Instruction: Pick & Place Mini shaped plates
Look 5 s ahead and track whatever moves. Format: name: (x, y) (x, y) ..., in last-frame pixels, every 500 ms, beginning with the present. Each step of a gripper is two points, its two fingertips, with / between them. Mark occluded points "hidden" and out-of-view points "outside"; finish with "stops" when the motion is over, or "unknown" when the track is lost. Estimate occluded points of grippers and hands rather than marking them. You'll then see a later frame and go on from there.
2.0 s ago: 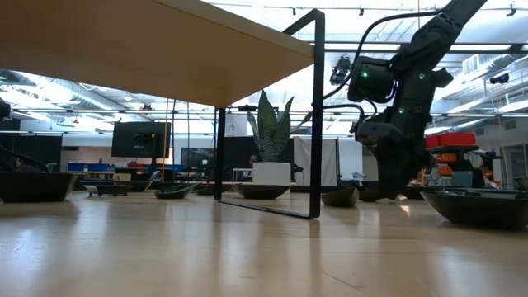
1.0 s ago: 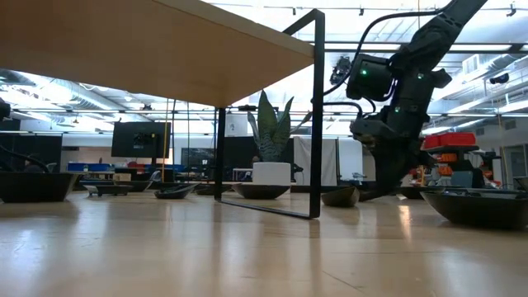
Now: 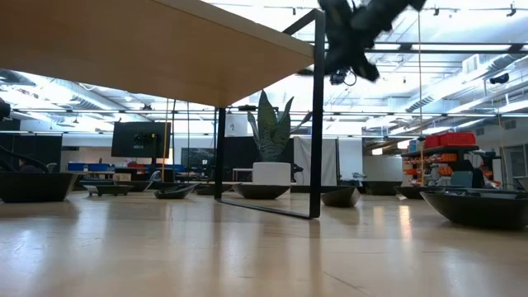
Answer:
robot's right gripper: (317, 75)/(317, 75) outside outside outside outside outside outside outside outside outside/(160, 10) outside/(163, 14)

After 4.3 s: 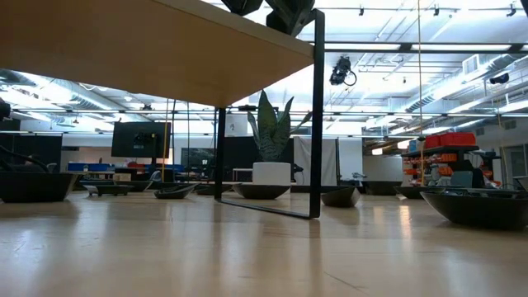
robot's right gripper: outside/(158, 7) outside/(160, 13) outside outside outside/(219, 11) (248, 37)/(254, 46) (278, 74)/(284, 80) (321, 114)/(328, 119) (364, 142)/(372, 149) (359, 135)/(374, 147) (353, 152)/(369, 164)

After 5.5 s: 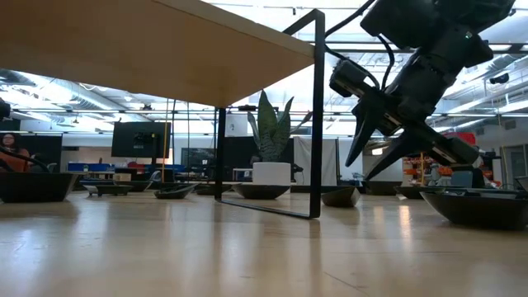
curved black mini dish: (340, 197) (340, 197) (340, 197) (338, 185) (334, 165) (324, 133) (292, 56) (262, 11) hidden hidden hidden
robot's right gripper: (348, 167)/(365, 179) (349, 182)/(367, 194) (344, 189)/(361, 201) (350, 194)/(353, 195) (351, 187)/(351, 187) (343, 138)/(343, 138) (309, 55)/(309, 55) (279, 14)/(279, 14) outside outside outside

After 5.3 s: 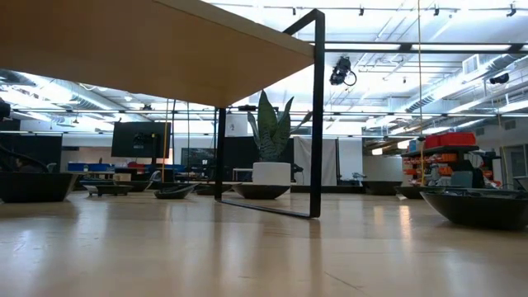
robot's right gripper: outside outside outside outside outside outside outside outside (221, 10)/(228, 20) (285, 66)/(291, 71) (339, 105)/(343, 107)

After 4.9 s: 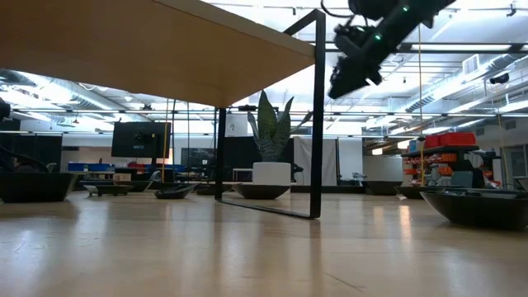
robot's right gripper: (330, 96)/(334, 98) (379, 137)/(382, 135) (405, 165)/(404, 160) (415, 178)/(415, 172) (412, 181)/(412, 174) (412, 181)/(412, 174) (420, 175)/(421, 169) (403, 161)/(412, 157) (399, 147)/(413, 147) (389, 157)/(404, 158) (389, 177)/(404, 177)

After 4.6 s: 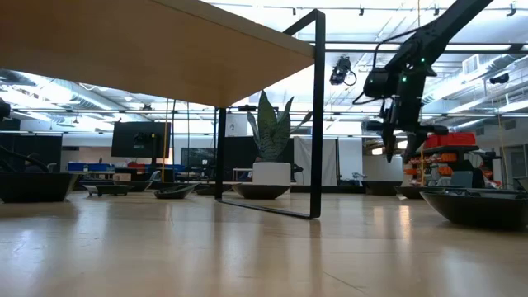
square black mini dish: (381, 187) (381, 187) (380, 187) (379, 184) (378, 176) (376, 166) (364, 153) (358, 163) (359, 189) stops
robot's right gripper: (389, 162)/(404, 163) (390, 180)/(405, 180) (393, 181)/(404, 182) (398, 181)/(398, 181) (394, 171)/(394, 171) (392, 151)/(392, 151) (378, 128)/(378, 128) (370, 144)/(370, 144) (373, 166)/(373, 166) (367, 164)/(377, 169) (372, 182)/(388, 189)

